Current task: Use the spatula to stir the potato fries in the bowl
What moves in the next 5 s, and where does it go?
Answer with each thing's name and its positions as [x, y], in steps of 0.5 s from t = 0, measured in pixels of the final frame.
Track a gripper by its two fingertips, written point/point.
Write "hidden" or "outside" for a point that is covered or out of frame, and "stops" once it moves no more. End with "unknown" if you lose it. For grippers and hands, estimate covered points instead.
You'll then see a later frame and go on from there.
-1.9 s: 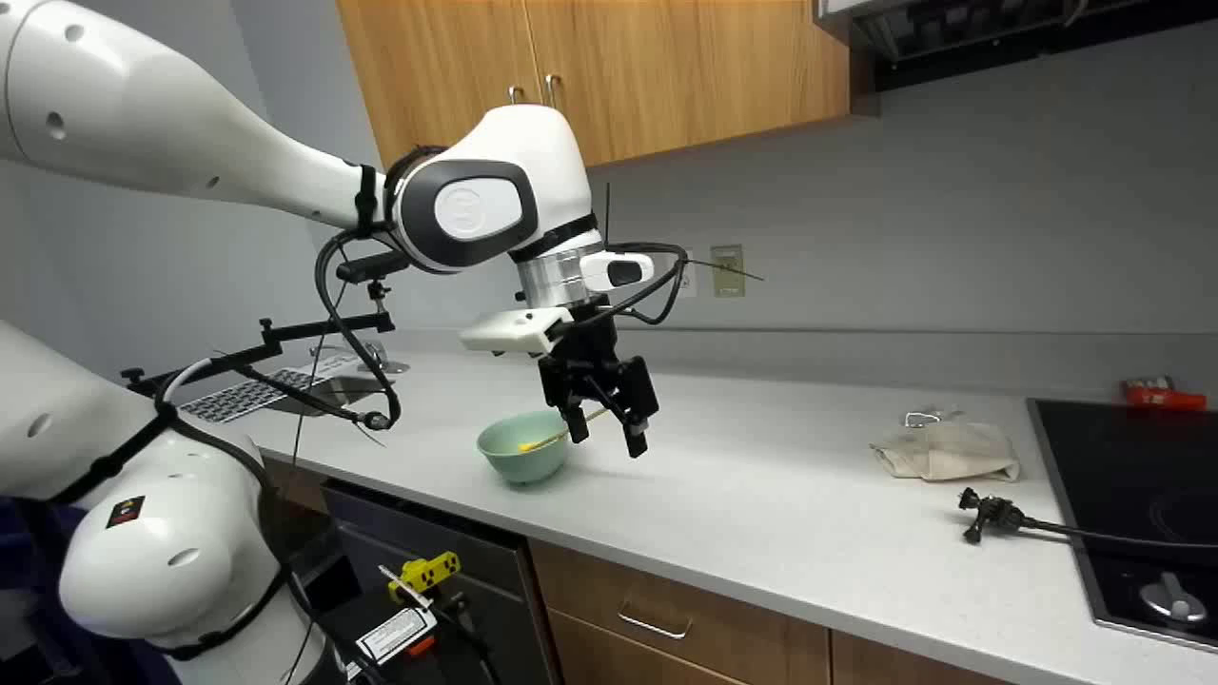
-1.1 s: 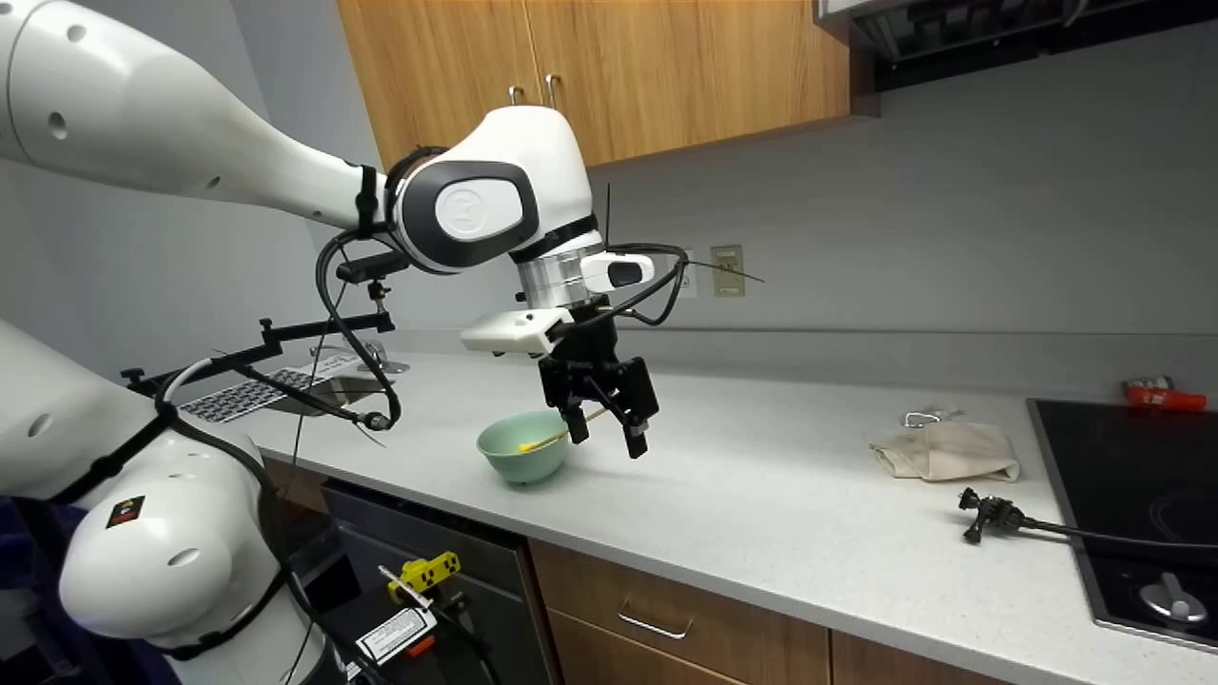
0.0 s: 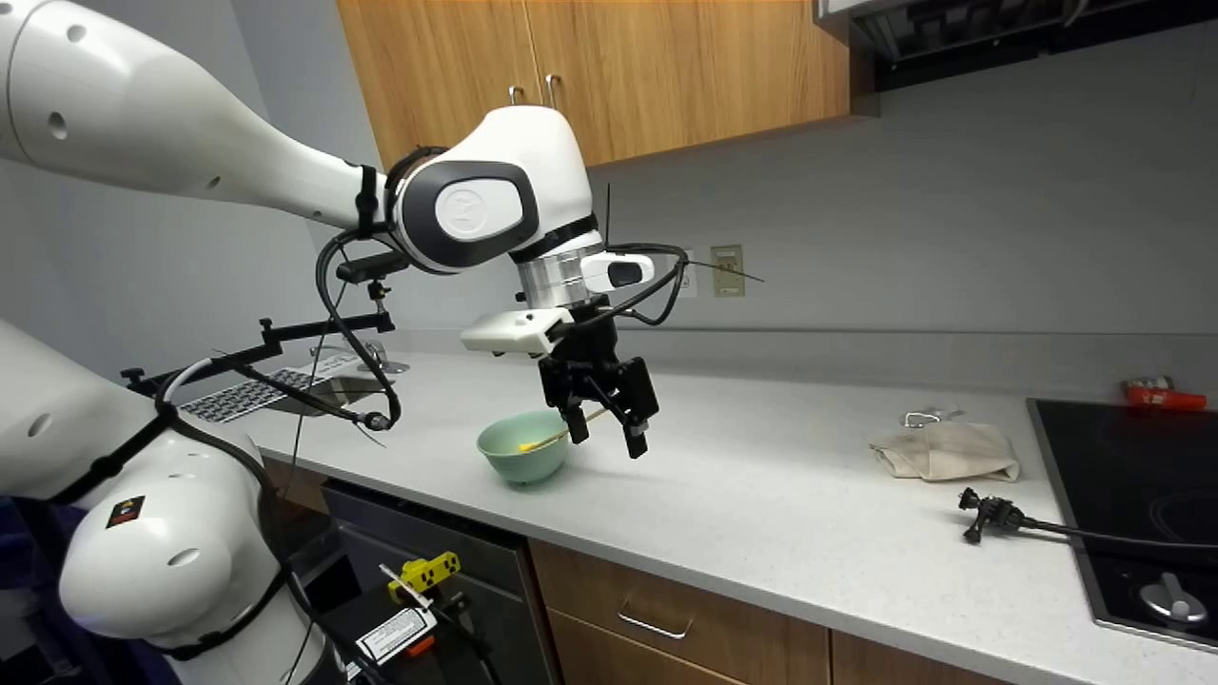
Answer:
gripper: [639, 454]/[585, 442] [639, 454]/[585, 442] [638, 452]/[584, 442] [633, 435]/[579, 432] [622, 398]/[565, 409] [614, 390]/[556, 406] [621, 388]/[563, 409] [620, 382]/[571, 410] [607, 376]/[571, 408] [600, 388]/[568, 418] [603, 389]/[571, 420]

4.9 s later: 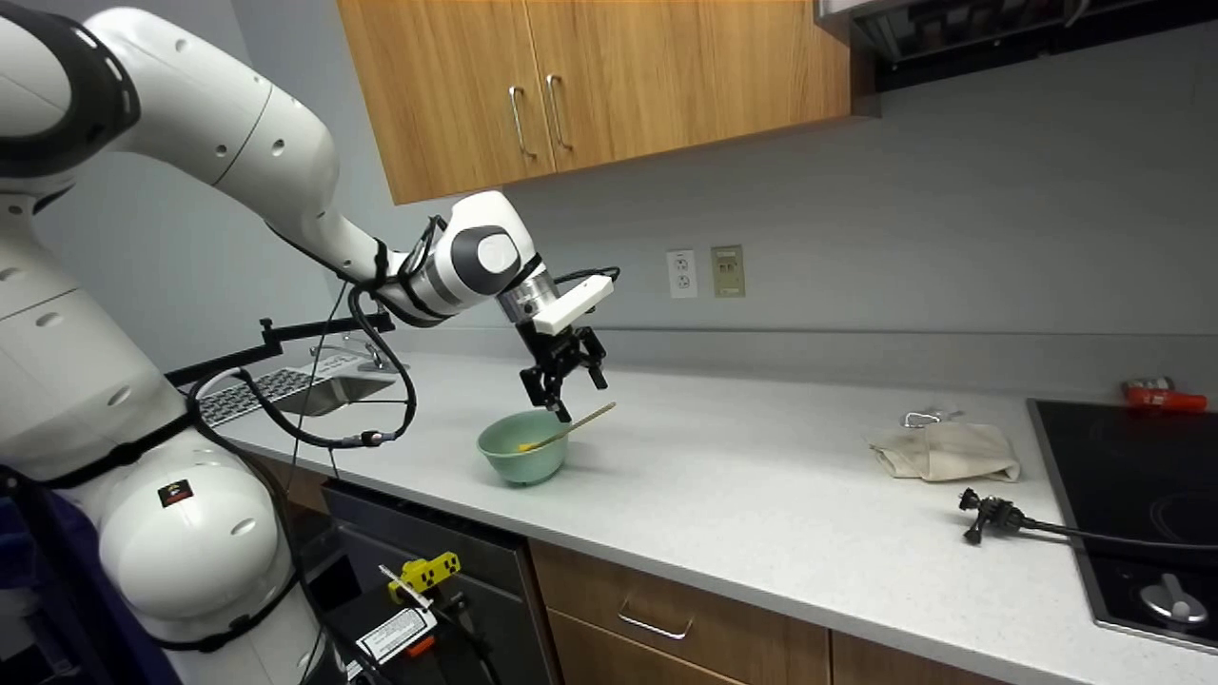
yellow spatula with wooden handle: [560, 434] [560, 434] [560, 434] [559, 434] [556, 436] [564, 417] stops
gripper: [602, 388]/[569, 419] [604, 393]/[573, 424] [602, 400]/[572, 431] [596, 417]/[572, 441] [589, 422]/[583, 428] [594, 393]/[590, 400] [604, 370]/[601, 376] [604, 359]/[602, 366] [587, 374]/[584, 379] [587, 370]/[584, 375] [586, 386]/[582, 392]

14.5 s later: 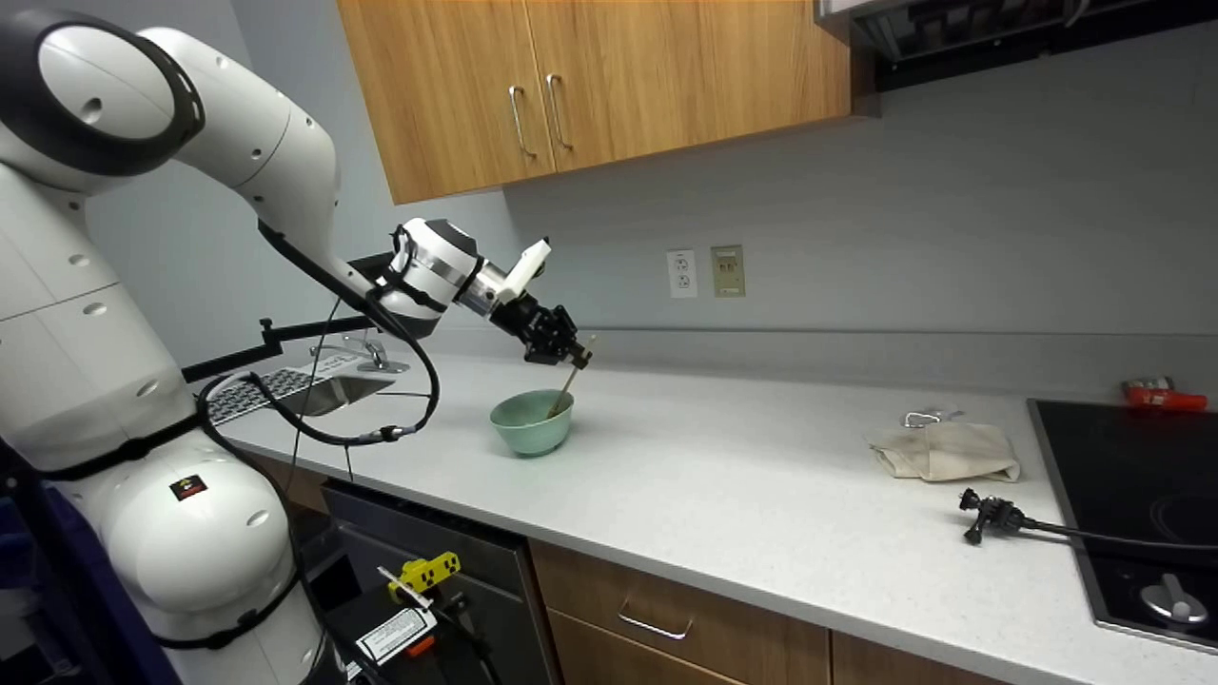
gripper: [588, 356]/[585, 363] [574, 374]/[570, 380] [579, 382]/[575, 388] [584, 370]/[580, 376] [578, 367]/[574, 373] [576, 378]/[571, 384] [583, 380]/[579, 386] [589, 361]/[585, 368] [582, 357]/[577, 363] [580, 373]/[575, 379] [589, 367]/[586, 373]

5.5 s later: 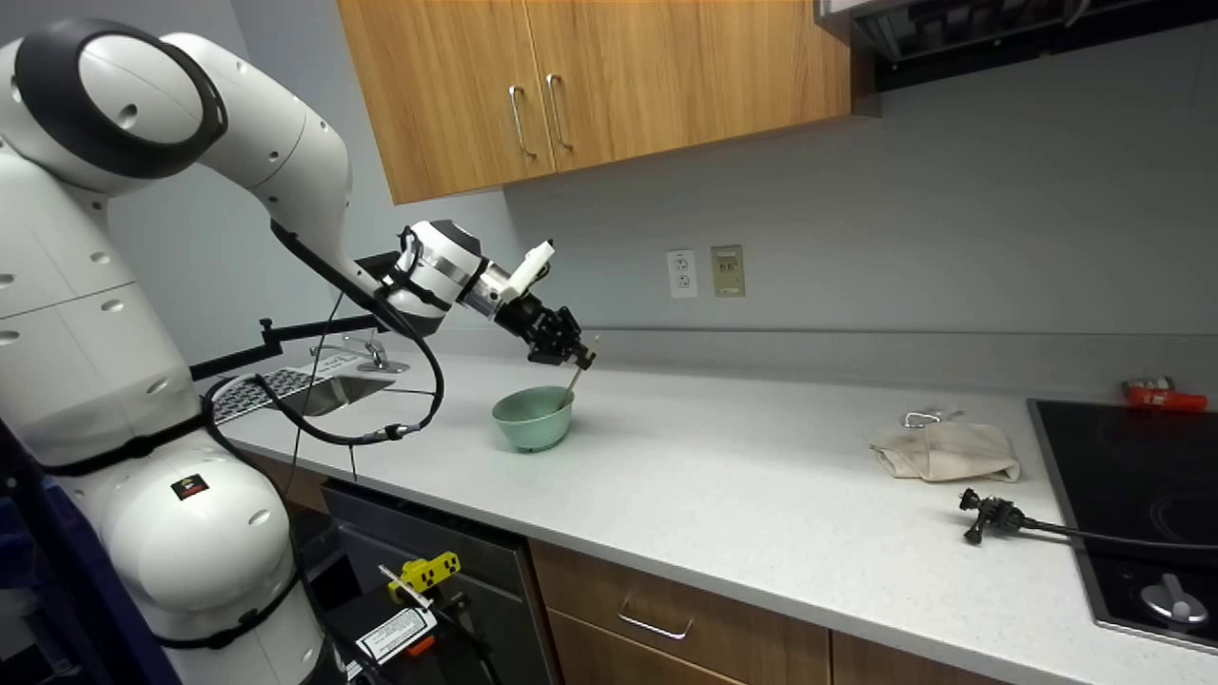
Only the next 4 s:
gripper: [592, 357]/[589, 363] [586, 357]/[583, 363] [585, 375]/[582, 381] [585, 377]/[571, 394] [586, 364]/[554, 394] [578, 344]/[539, 371] [570, 327]/[524, 349] [561, 317]/[512, 333] [556, 319]/[506, 331]

